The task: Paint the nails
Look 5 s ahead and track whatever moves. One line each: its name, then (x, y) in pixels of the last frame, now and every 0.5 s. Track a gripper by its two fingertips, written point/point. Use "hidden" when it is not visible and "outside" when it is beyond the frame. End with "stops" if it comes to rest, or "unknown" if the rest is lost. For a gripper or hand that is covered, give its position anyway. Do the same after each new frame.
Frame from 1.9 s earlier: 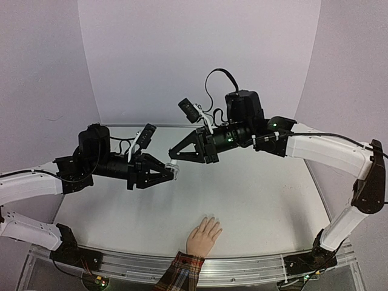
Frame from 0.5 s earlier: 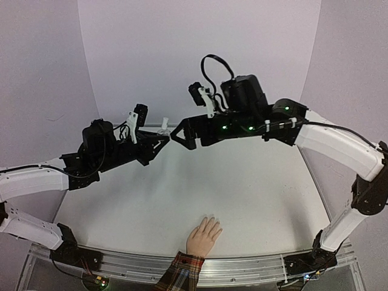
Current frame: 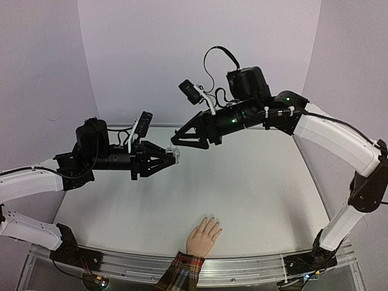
clear nail polish bottle with white cap: (173, 152) (174, 158) (175, 158) (172, 145) (169, 142) (172, 142) (173, 154) (173, 155) (173, 153) (172, 149) (169, 144)
left gripper: (176, 161)/(172, 154) (177, 167)/(174, 159) (177, 166)/(174, 159) (175, 153)/(171, 147) (174, 148)/(169, 144) (176, 149)/(171, 144) (176, 162)/(173, 155) (176, 164)/(173, 156) (176, 161)/(173, 154) (175, 156)/(171, 150) (173, 151)/(168, 146)
right gripper: (172, 141)/(176, 132) (170, 145)/(171, 138) (170, 146)/(170, 140) (167, 134)/(169, 131) (169, 132)/(173, 129) (172, 134)/(178, 128) (171, 137)/(174, 131) (169, 139)/(169, 135) (168, 138)/(168, 134) (166, 135)/(167, 131) (163, 132)/(165, 129)

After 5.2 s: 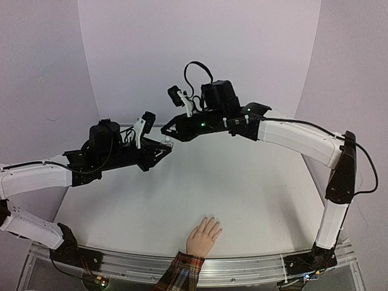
clear nail polish bottle with white cap: (167, 143) (164, 137) hidden (169, 125) (179, 135) (183, 138) (184, 138) (182, 128) (178, 116) hidden (167, 119)
left gripper: (172, 149)/(167, 145) (170, 141)/(164, 138) (172, 135)/(165, 132) (174, 132)/(168, 128) (181, 144)/(178, 135) (184, 147)/(181, 137) (185, 147)/(183, 137) (185, 135)/(181, 127) (179, 125)/(174, 120) (172, 128)/(165, 124) (172, 127)/(166, 122)
right gripper: (161, 131)/(164, 129) (162, 126)/(166, 124) (163, 121)/(167, 120) (172, 124)/(181, 119) (186, 129)/(186, 122) (185, 128)/(184, 121) (181, 125)/(179, 118) (177, 114)/(178, 109) (169, 108)/(172, 104) (163, 115)/(168, 113) (167, 115)/(176, 111)

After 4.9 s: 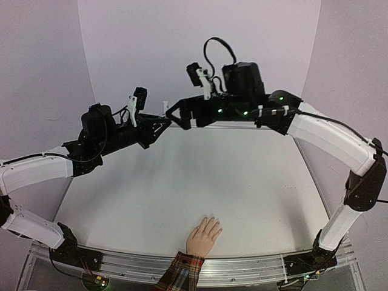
clear nail polish bottle with white cap: (165, 115) (175, 138) (176, 138) (176, 129) hidden hidden (169, 146) (170, 147) (172, 140) hidden (161, 120)
left gripper: (171, 122)/(164, 118) (177, 147)/(173, 138) (179, 146)/(175, 138) (180, 135)/(176, 129) (175, 133)/(168, 128) (173, 143)/(168, 137) (172, 155)/(168, 145) (173, 156)/(170, 146) (176, 148)/(172, 140) (174, 138)/(168, 133) (169, 130)/(162, 126)
right gripper: (166, 113)/(177, 110) (171, 124)/(170, 117) (170, 126)/(170, 121) (169, 117)/(171, 113) (165, 118)/(169, 116) (167, 125)/(169, 121) (169, 133)/(169, 126) (168, 132)/(166, 127) (167, 126)/(166, 121) (164, 122)/(167, 119) (162, 123)/(172, 120)

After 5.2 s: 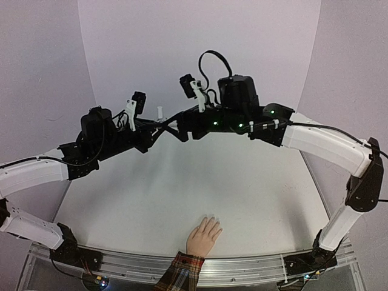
clear nail polish bottle with white cap: (161, 120) (166, 129) (172, 138) hidden (166, 136) (168, 142) (170, 148) (177, 156) (206, 170) (239, 181) hidden
left gripper: (166, 127)/(160, 123) (171, 137)/(166, 131) (177, 146)/(172, 139) (176, 142)/(171, 136) (172, 140)/(167, 135) (173, 150)/(168, 143) (174, 156)/(169, 149) (176, 161)/(170, 149) (175, 163)/(165, 144) (170, 162)/(157, 144) (165, 155)/(150, 141)
right gripper: (162, 125)/(175, 121) (164, 127)/(171, 123) (165, 129)/(168, 125) (167, 126)/(169, 123) (168, 123)/(175, 118) (167, 133)/(173, 125) (165, 141)/(168, 135) (170, 148)/(172, 143) (202, 163)/(205, 160) (237, 177)/(241, 176) (236, 173)/(242, 172)

